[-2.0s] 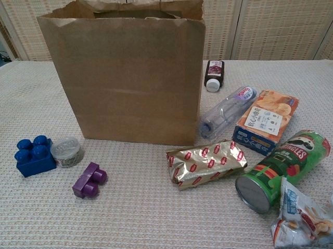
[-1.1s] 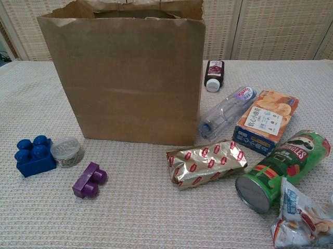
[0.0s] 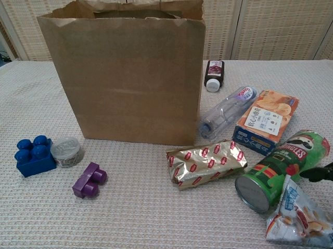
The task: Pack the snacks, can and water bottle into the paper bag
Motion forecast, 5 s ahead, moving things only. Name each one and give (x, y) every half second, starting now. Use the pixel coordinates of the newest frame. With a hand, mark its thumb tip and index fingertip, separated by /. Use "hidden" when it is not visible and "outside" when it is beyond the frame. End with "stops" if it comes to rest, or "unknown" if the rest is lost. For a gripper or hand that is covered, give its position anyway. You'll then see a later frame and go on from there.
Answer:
white and blue snack bag: (300, 218) (298, 218) (299, 222) (322, 135) hidden hidden (142, 1) (156, 12) hidden hidden hidden
five-fingered robot hand: (332, 228)/(300, 174) (332, 236)/(296, 184) (332, 239)/(307, 199) outside outside outside outside (158, 21)/(146, 11) outside (323, 58)/(284, 1) (332, 179)/(271, 125)

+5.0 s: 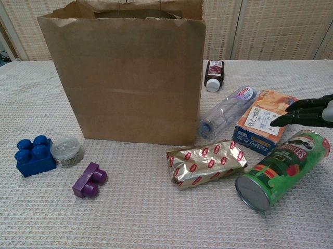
green Pringles can: (282, 170) (282, 170) (295, 174) (311, 106) (307, 2) hidden (182, 2) (138, 6) hidden hidden hidden
five-fingered robot hand: (332, 179)/(271, 125) (319, 196)/(250, 145) (307, 193)/(269, 161) (317, 123)/(290, 93) (311, 12)/(289, 0) outside outside (131, 22)/(124, 6) outside (332, 88)/(298, 31) (332, 126)/(285, 74)

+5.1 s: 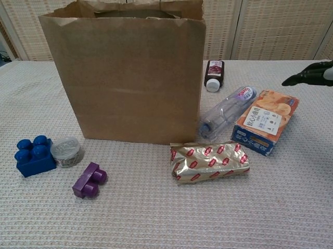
orange and blue cookie box: (265, 122) (265, 122) (265, 122) (265, 122) (266, 130) (264, 130) (282, 111) hidden hidden hidden (168, 3)
five-fingered robot hand: (332, 136)/(282, 85) (308, 139)/(262, 94) (289, 140)/(251, 99) (279, 145)/(244, 106) (286, 147)/(241, 109) (281, 148)/(241, 110) (303, 128)/(264, 95) outside outside outside outside

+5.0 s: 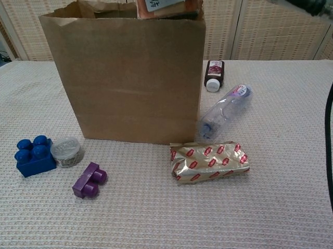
orange and blue cookie box: (168, 3) (176, 3) (172, 4) (176, 3) (170, 4) (153, 12) hidden hidden hidden hidden hidden
five-fingered robot hand: outside outside outside outside outside (180, 6)/(130, 1) outside (257, 30)/(220, 12) (298, 125)/(239, 72) (263, 183)/(208, 133) (235, 188)/(194, 145)

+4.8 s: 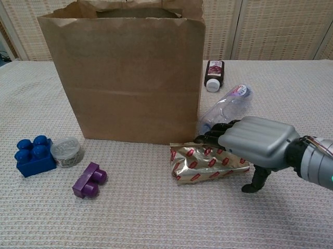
gold foil snack packet: (209, 162) (212, 168) (251, 115) (285, 38) (231, 1) (169, 9) (155, 16) stops
five-fingered robot hand: (242, 189)/(194, 141) (225, 187)/(194, 150) (256, 131)/(233, 93) outside outside outside (159, 12)/(145, 3) outside (296, 79)/(253, 28) (267, 115)/(226, 76) (252, 126)/(217, 89)

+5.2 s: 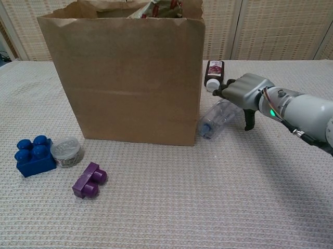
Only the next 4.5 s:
gold foil snack packet: (157, 16) (157, 16) (157, 16) (157, 16) (157, 16) (157, 16) (157, 16) (159, 17) (156, 21) (141, 35)
clear plastic water bottle: (225, 112) (228, 116) (252, 78) hidden hidden hidden (124, 2) (131, 6) (124, 9) (90, 15)
five-fingered robot hand: (246, 130)/(213, 94) (237, 126)/(222, 108) (257, 94)/(239, 74) outside outside outside outside outside outside outside

